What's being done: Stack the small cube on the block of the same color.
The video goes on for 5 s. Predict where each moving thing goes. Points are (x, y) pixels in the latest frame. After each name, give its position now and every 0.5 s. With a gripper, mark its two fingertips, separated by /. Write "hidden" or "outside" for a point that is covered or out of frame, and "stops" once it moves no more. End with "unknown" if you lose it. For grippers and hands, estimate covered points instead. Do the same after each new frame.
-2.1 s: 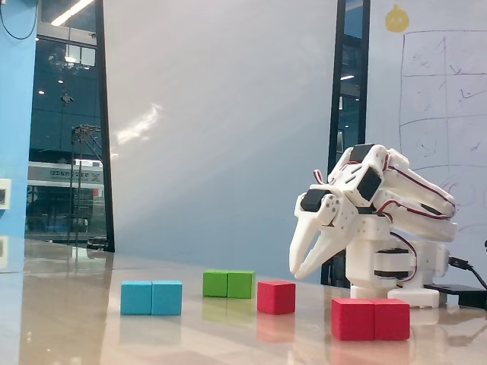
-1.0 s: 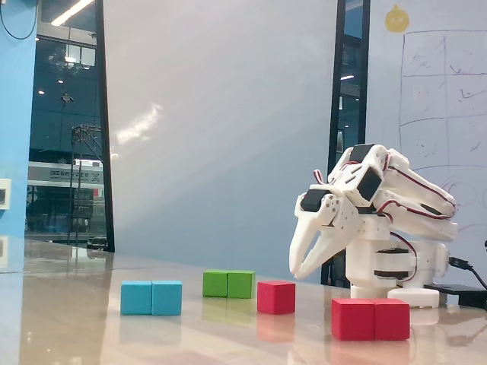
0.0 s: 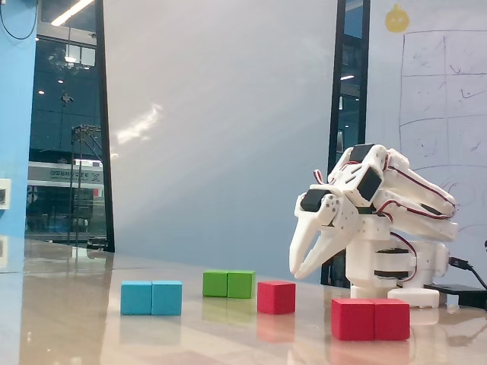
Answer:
gripper: (297, 276)/(297, 276) (297, 276)/(297, 276) (294, 257)/(294, 257) (274, 223)/(274, 223) (280, 250)/(280, 250) (289, 250)/(289, 250) (289, 250)/(289, 250) (290, 250)/(238, 247) (294, 263)/(250, 266) (298, 286)/(255, 298) (299, 296)/(259, 310)

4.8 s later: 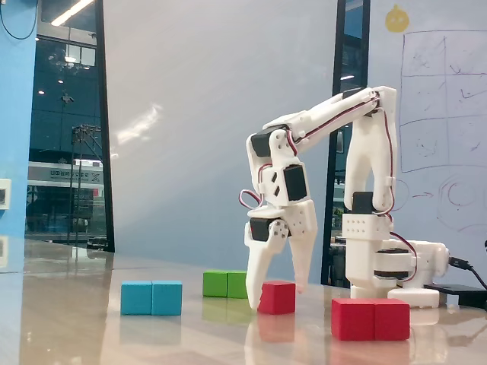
small red cube: (276, 297) (279, 295) (278, 280) (270, 245) (263, 210) (312, 196) (357, 213) (374, 240) (372, 264) (359, 275) (358, 279)
gripper: (300, 296)/(258, 310) (298, 298)/(278, 305) (295, 299)/(276, 306) (288, 266)/(268, 268) (270, 211)/(249, 207) (316, 209)/(302, 204) (409, 210)/(413, 204) (410, 238)/(414, 235) (384, 274)/(383, 275) (372, 287)/(369, 290) (372, 287)/(369, 291)

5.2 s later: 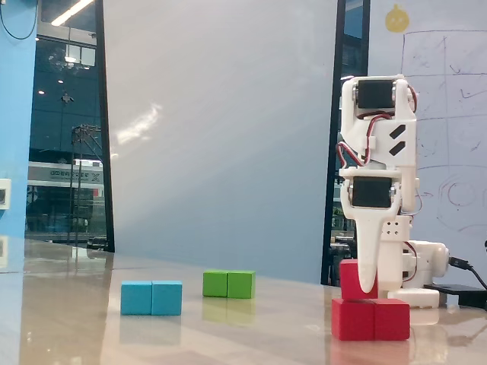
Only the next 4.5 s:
gripper: (372, 287)/(369, 291) (372, 287)/(369, 291) (373, 285)/(366, 293) (316, 280)/(290, 286) (247, 268)/(205, 270) (241, 254)/(238, 253) (273, 255)/(273, 255) (292, 278)/(292, 278) (285, 272)/(285, 271) (300, 284)/(300, 284)

